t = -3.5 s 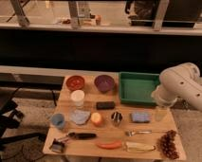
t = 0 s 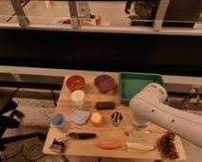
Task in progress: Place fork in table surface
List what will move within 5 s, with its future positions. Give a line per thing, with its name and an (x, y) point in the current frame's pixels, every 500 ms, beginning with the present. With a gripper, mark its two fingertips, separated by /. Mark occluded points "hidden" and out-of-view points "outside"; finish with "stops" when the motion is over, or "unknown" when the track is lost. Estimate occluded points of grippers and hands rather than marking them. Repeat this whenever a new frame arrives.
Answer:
robot's right gripper: (136, 138)/(130, 113) (137, 138)/(130, 112) (138, 139)/(132, 114) (140, 141)/(134, 117) (141, 143)/(135, 120) (142, 144)/(135, 121) (141, 142)/(134, 120) (140, 138)/(134, 121) (140, 139)/(135, 122) (140, 139)/(135, 125) (140, 138)/(136, 125)

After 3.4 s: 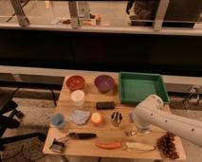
robot's right gripper: (140, 138)/(134, 121) (140, 139)/(135, 121) (140, 139)/(135, 125) (140, 138)/(136, 125) (139, 135)/(138, 129) (138, 131)/(138, 130) (138, 130)/(138, 129) (139, 129)/(138, 128) stops

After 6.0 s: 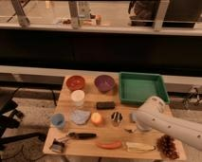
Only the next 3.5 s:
robot's right gripper: (139, 129)/(138, 126) (141, 129)/(141, 127) (143, 133)/(141, 124) (144, 140)/(138, 119) (142, 141)/(137, 118) (143, 139)/(138, 117) (144, 134)/(140, 110) (144, 138)/(141, 114)

